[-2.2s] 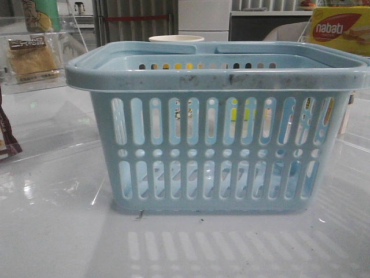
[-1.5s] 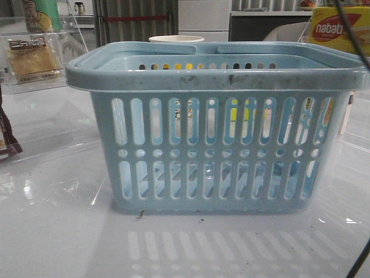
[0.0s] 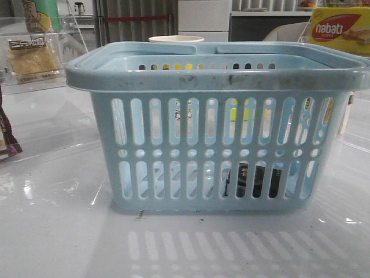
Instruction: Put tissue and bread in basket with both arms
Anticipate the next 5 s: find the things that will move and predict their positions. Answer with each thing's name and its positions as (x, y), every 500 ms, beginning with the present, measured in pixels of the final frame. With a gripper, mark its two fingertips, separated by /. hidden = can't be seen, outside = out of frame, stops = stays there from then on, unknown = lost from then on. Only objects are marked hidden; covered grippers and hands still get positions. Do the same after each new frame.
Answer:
bread in clear wrapper: (34, 59) (34, 59) (34, 59) (34, 59) (34, 59) (34, 62) (53, 47) (89, 15) (152, 29) (177, 98) (172, 133)
left gripper: outside outside outside (17, 30)/(0, 35) (25, 36)/(0, 42) (27, 45)/(3, 53) outside outside (186, 21)/(172, 23) (192, 10)/(164, 10) outside

